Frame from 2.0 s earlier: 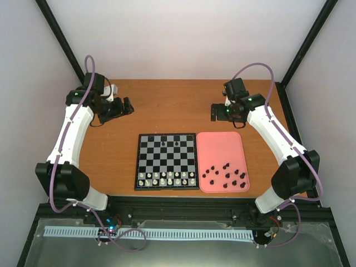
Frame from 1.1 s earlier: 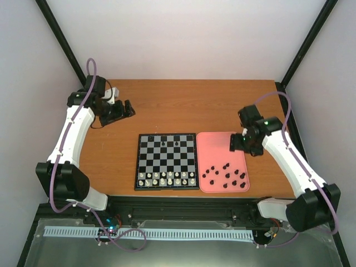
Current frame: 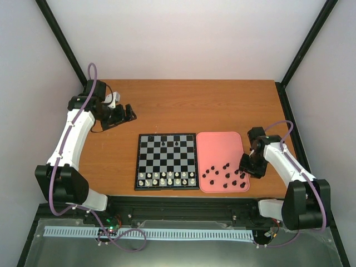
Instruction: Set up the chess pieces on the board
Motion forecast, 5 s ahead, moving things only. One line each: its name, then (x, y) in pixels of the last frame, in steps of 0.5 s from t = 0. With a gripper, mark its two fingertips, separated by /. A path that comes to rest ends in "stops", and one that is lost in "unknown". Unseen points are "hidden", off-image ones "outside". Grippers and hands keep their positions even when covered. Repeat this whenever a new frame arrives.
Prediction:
black chess piece: (243, 176) (243, 176) (243, 176) (243, 176) (243, 176) (243, 176) (247, 149) (210, 118) (178, 125) (170, 132) (170, 135)
robot's right gripper: (241, 172)/(251, 176) (240, 171)/(249, 175) (241, 171)/(248, 175) (241, 173)/(247, 175) (242, 174)/(246, 176) (243, 174)/(245, 175) (248, 149)/(250, 150) (206, 114)/(208, 114) (176, 125)/(178, 125) (170, 133)/(172, 132) (169, 135)/(171, 135)

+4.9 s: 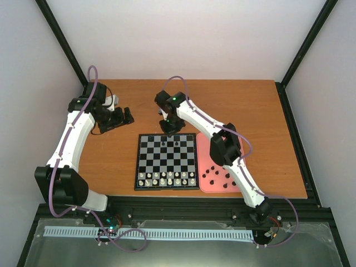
robot's right gripper: (169, 135)/(171, 134) (170, 136)/(171, 136) (168, 138)/(173, 136) (164, 138)/(174, 134) (184, 128)/(197, 124) (242, 170)/(255, 174) (240, 179)/(250, 183) (241, 178)/(248, 181) (241, 179)/(248, 183) (240, 181)/(246, 184) (241, 184)/(245, 187)

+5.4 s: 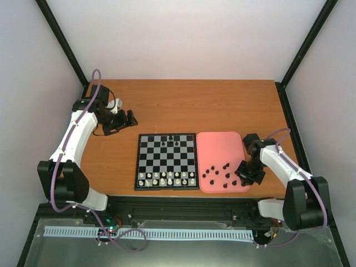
black chess piece: (243, 184) (234, 133) (179, 117) (170, 123) (163, 129) (163, 133) (163, 136) stops
robot's right gripper: (243, 183)/(245, 184) (235, 133)/(236, 133) (178, 118)/(179, 118) (162, 128)/(163, 128) (163, 130)/(164, 129) (163, 135)/(165, 134) (163, 136)/(165, 135) (163, 137)/(166, 135) (159, 137)/(166, 133) (156, 126)/(165, 122) (212, 130)/(224, 129)

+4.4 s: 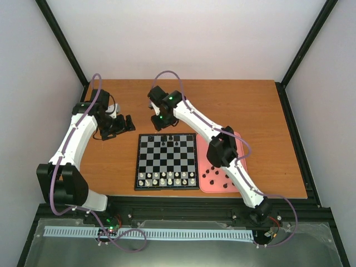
robot's right gripper: (156, 129)/(164, 125) (201, 122)/(212, 121) (230, 168)/(240, 169) (225, 171)/(234, 173) (224, 173)/(232, 174) (225, 173)/(233, 175) (226, 174)/(233, 175) (226, 174)/(233, 175) (226, 174)/(232, 175) (226, 176)/(232, 176) (228, 176)/(230, 176)

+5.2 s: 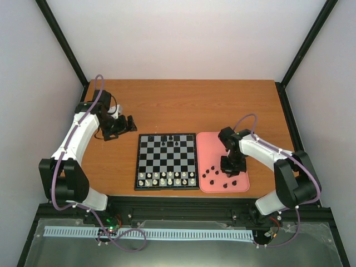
black chess piece: (229, 175) (215, 150) (191, 134) (178, 134) (177, 135) (176, 136) stops
robot's right gripper: (229, 175)/(230, 175) (219, 148)/(220, 148) (187, 136)/(188, 135) (178, 135)/(179, 135) (176, 136)/(177, 136) (176, 136)/(177, 136) (177, 138)/(178, 138) (175, 138)/(179, 137) (174, 137)/(181, 136) (192, 131)/(202, 130) (230, 172)/(240, 173)

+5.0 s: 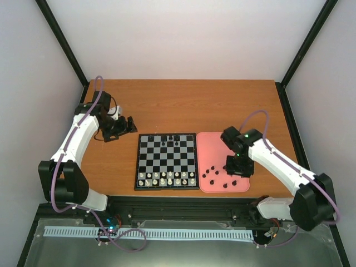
black chess piece: (234, 183) (234, 183) (234, 183) (234, 183) (232, 175) (211, 140) (166, 120) (160, 130) (159, 132) (157, 134) (157, 136)
robot's right gripper: (232, 174)/(241, 176) (230, 177)/(238, 179) (232, 181)/(238, 183) (233, 182)/(236, 183) (235, 180)/(236, 180) (209, 134)/(210, 134) (166, 120)/(167, 120) (157, 131)/(158, 131) (157, 134)/(158, 133) stops

